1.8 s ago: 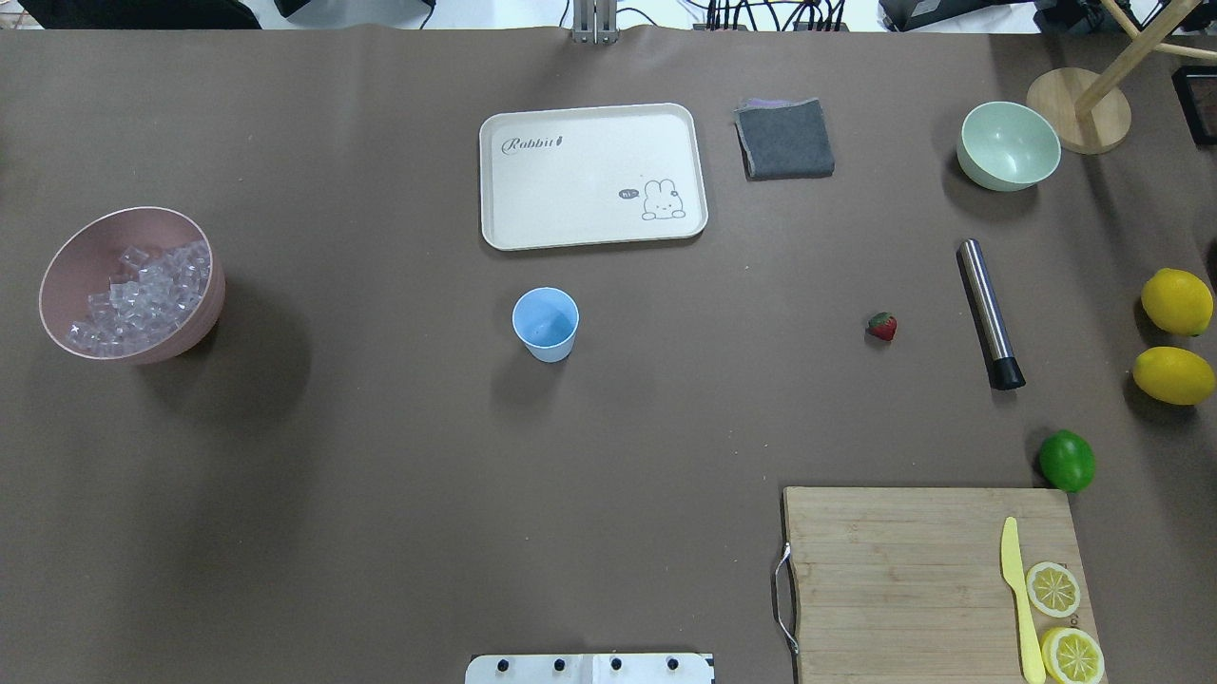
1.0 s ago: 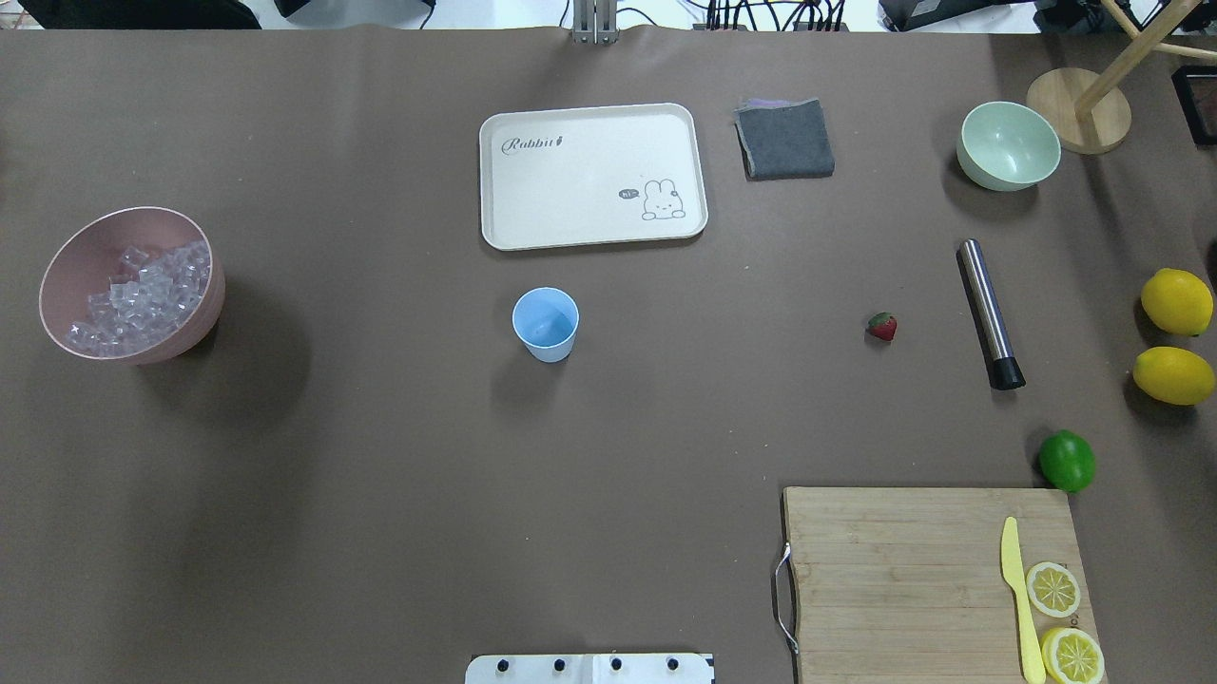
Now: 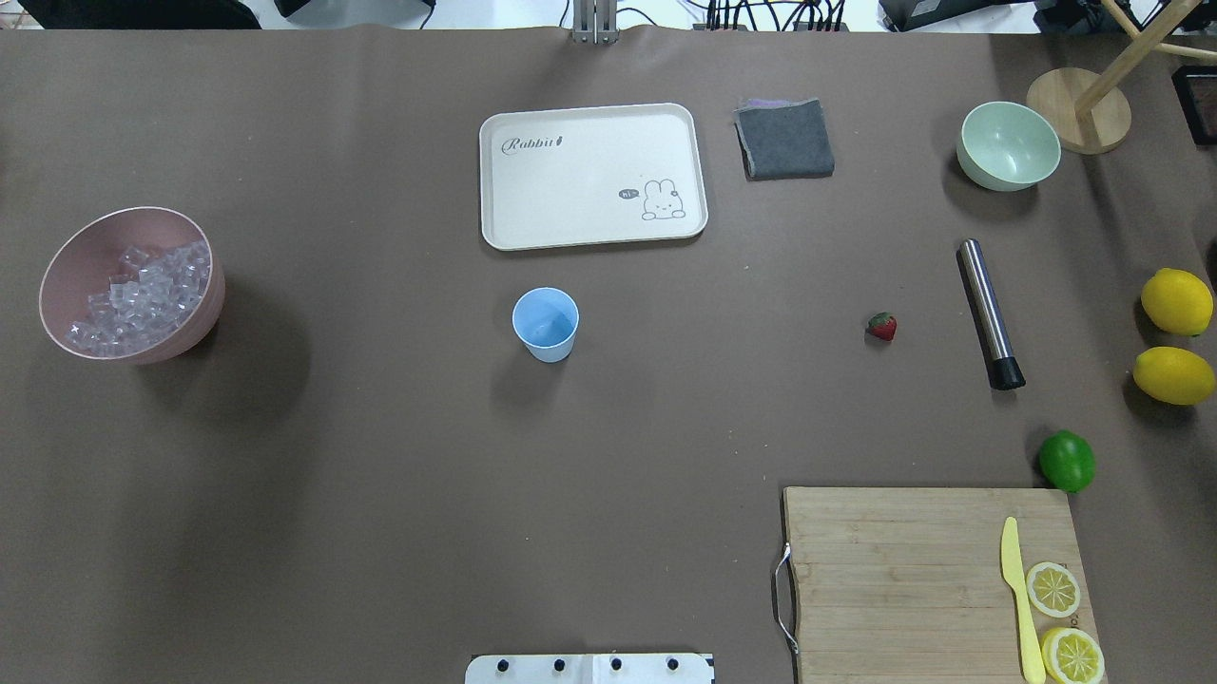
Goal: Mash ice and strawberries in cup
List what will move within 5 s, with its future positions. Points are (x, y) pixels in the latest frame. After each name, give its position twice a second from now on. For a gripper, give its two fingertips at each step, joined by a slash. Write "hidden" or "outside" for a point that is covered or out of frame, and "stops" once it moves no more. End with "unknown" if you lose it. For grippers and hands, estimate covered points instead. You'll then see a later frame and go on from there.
robot's left gripper: outside outside outside outside outside outside outside outside outside outside/(2, 219) (50, 284)/(129, 254)

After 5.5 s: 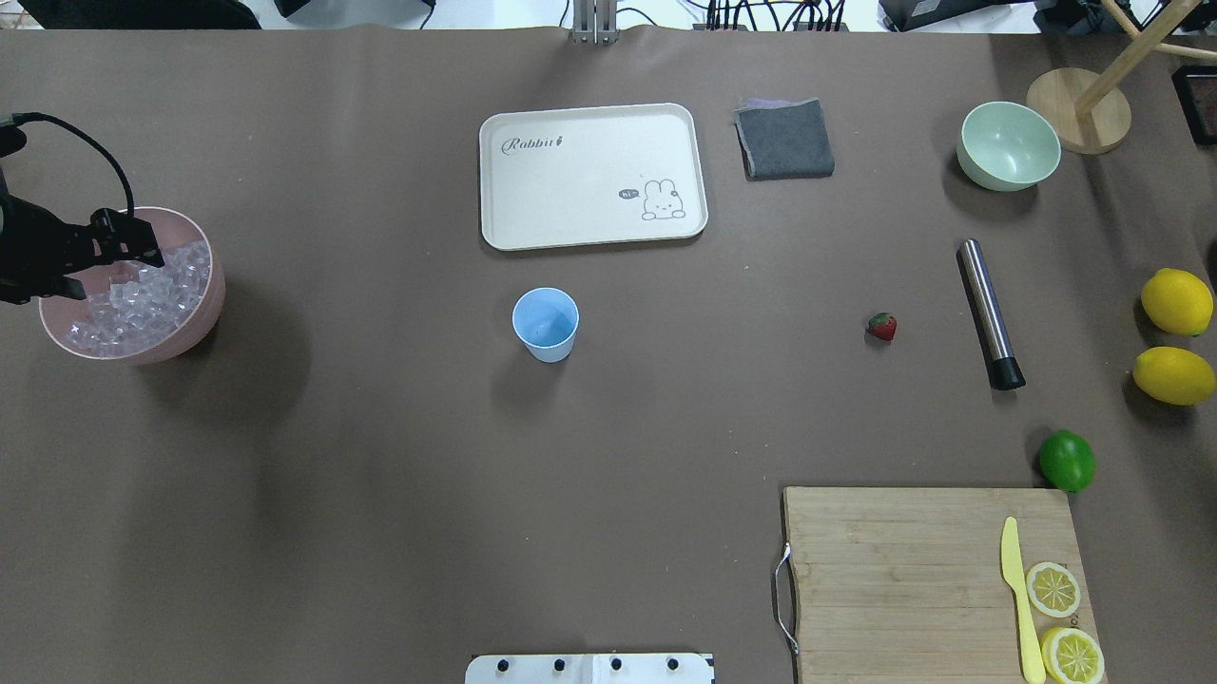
clear ice cube: (156, 325) (156, 325) (156, 325) (156, 325) (156, 325) (156, 325) (156, 325) (156, 325) (155, 327) (136, 310) (103, 273)
robot's left gripper: (83, 289)/(157, 259) (105, 304)/(175, 276) (127, 318)/(181, 296) (123, 323)/(172, 304) (119, 327)/(167, 307) (119, 329)/(168, 310) (127, 338)/(176, 318) (131, 340)/(176, 323) (136, 341)/(175, 326) (148, 333)/(170, 325) (100, 283)/(123, 274)

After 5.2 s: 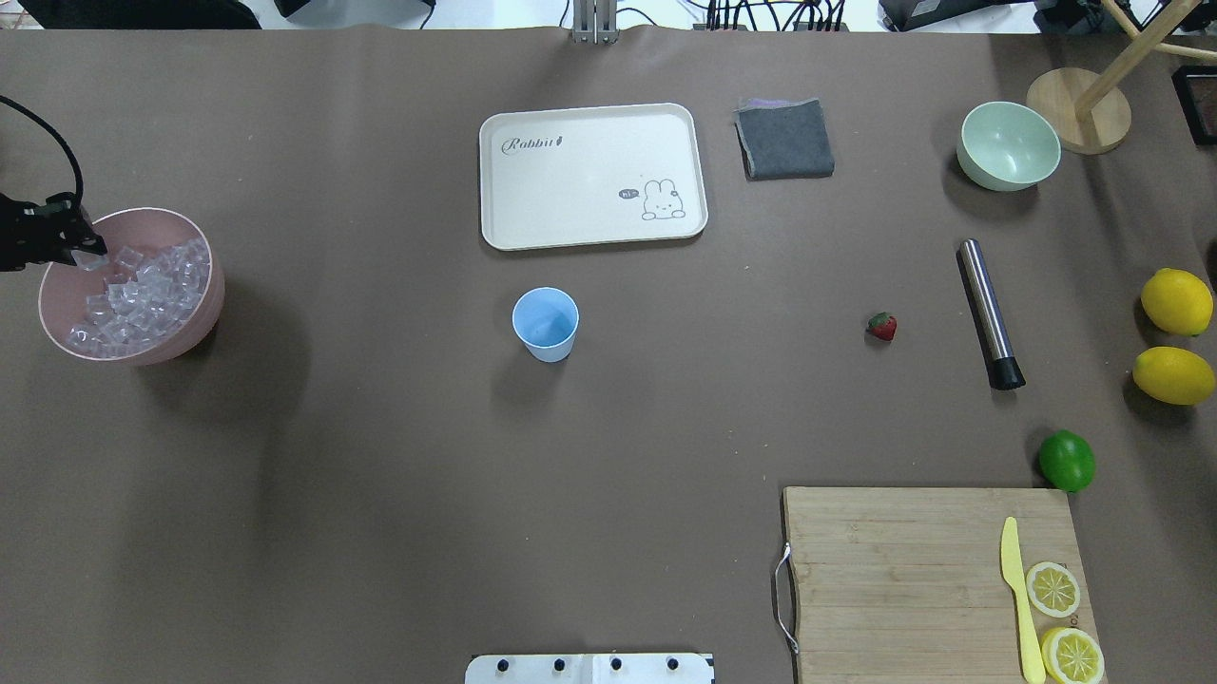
clear ice cube: (89, 258) (228, 189) (434, 250) (502, 283) (536, 307) (546, 336) stops
robot's left gripper: (79, 253)/(102, 244) (208, 180)/(228, 167) (439, 246)/(458, 233) (507, 292)/(527, 282) (523, 308)/(542, 298) (519, 311)/(555, 292) (474, 285)/(540, 256) (294, 230)/(376, 224) (107, 222)/(195, 210) (40, 227)/(128, 225) (100, 258)/(178, 272)

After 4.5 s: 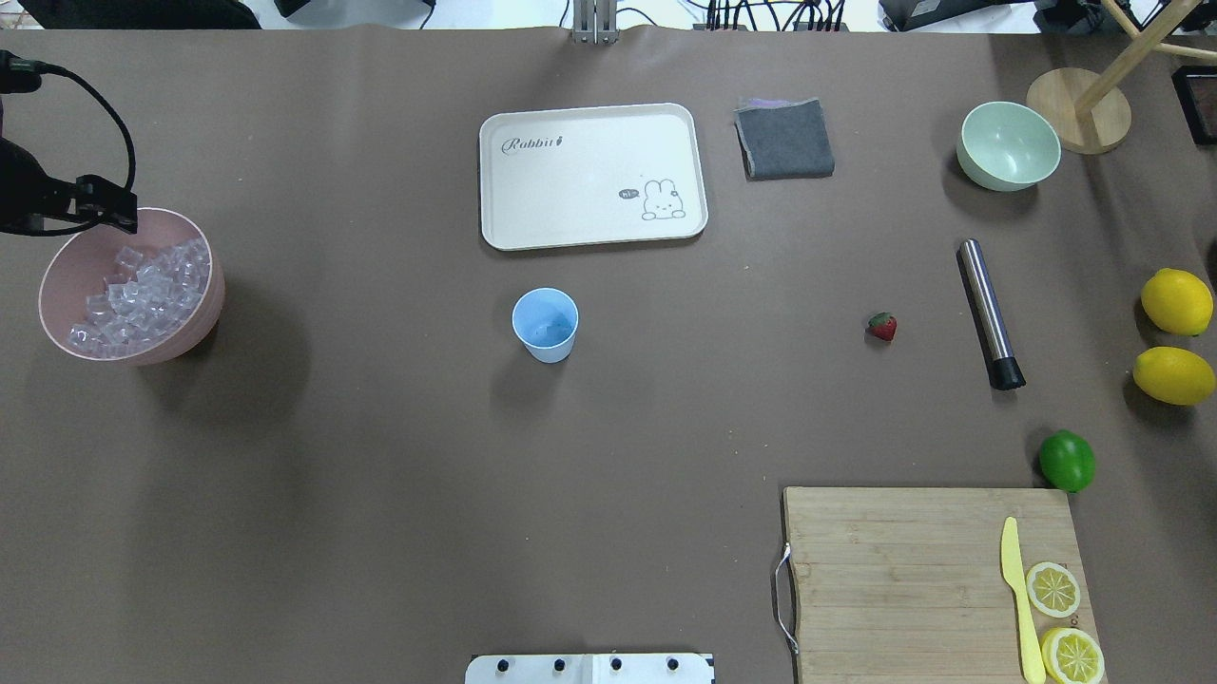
clear ice cube: (131, 334) (131, 334) (131, 334) (131, 334) (131, 334) (131, 334) (131, 334) (131, 334) (130, 334) (114, 312) (95, 284)
robot's left gripper: (42, 227)/(130, 226) (100, 259)/(178, 273) (99, 284)/(166, 305) (69, 293)/(137, 312) (74, 300)/(136, 318) (81, 307)/(135, 323) (86, 313)/(140, 328) (92, 314)/(144, 329) (107, 318)/(140, 327) (115, 320)/(135, 325) (87, 286)/(108, 290)

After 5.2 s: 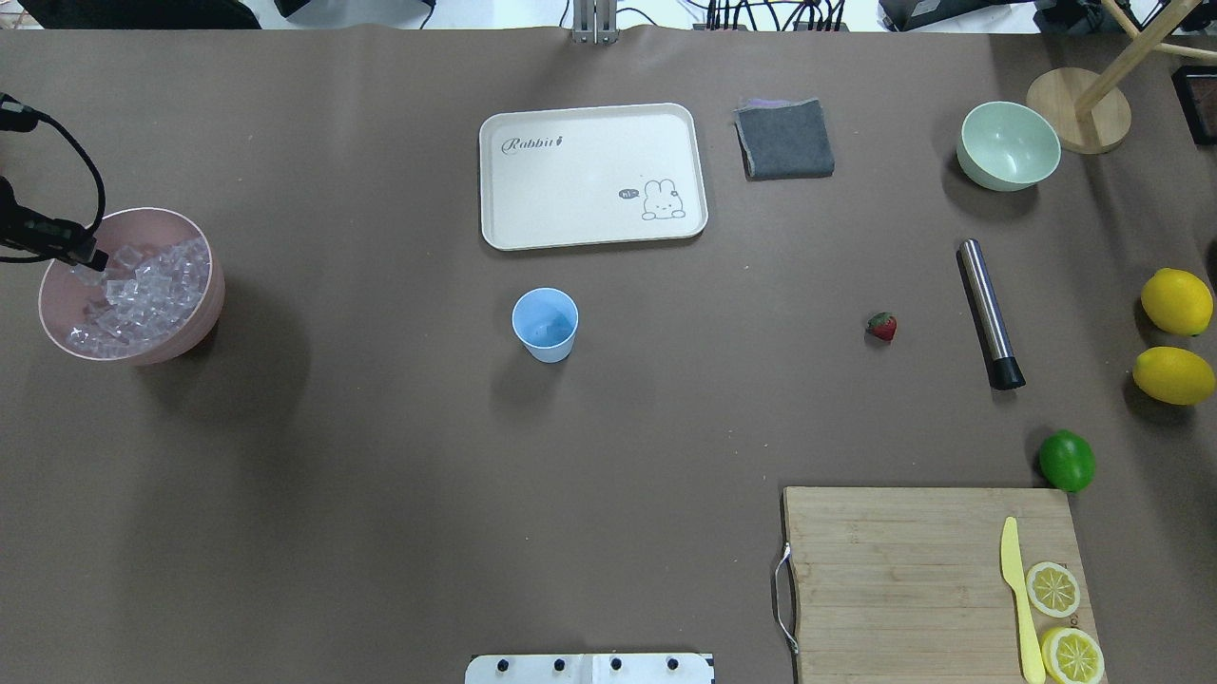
clear ice cube: (88, 274) (197, 176) (397, 202) (506, 269) (536, 303) (544, 322) (540, 332) stops
robot's left gripper: (83, 257)/(103, 261) (177, 161)/(198, 159) (392, 189)/(413, 183) (499, 264)/(520, 259) (520, 298)/(540, 294) (520, 309)/(552, 302) (493, 295)/(560, 281) (389, 243)/(467, 237) (208, 228)/(291, 231) (90, 250)/(176, 244) (68, 261)/(150, 248)

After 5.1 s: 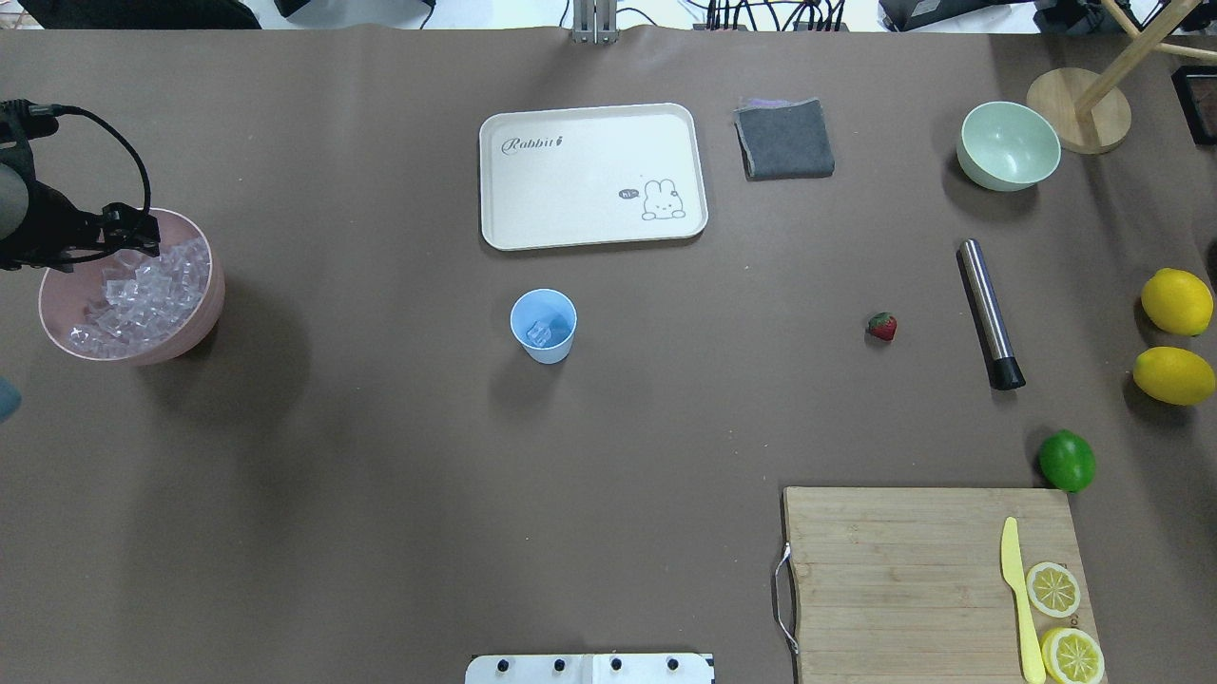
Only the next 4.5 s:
robot's left gripper: (70, 262)/(151, 249) (75, 270)/(153, 256) (96, 283)/(172, 270) (107, 294)/(182, 281) (92, 299)/(168, 284) (71, 274)/(148, 259) (113, 261)/(186, 264) (162, 260)/(223, 283) (165, 251)/(212, 292) (126, 217)/(160, 270)

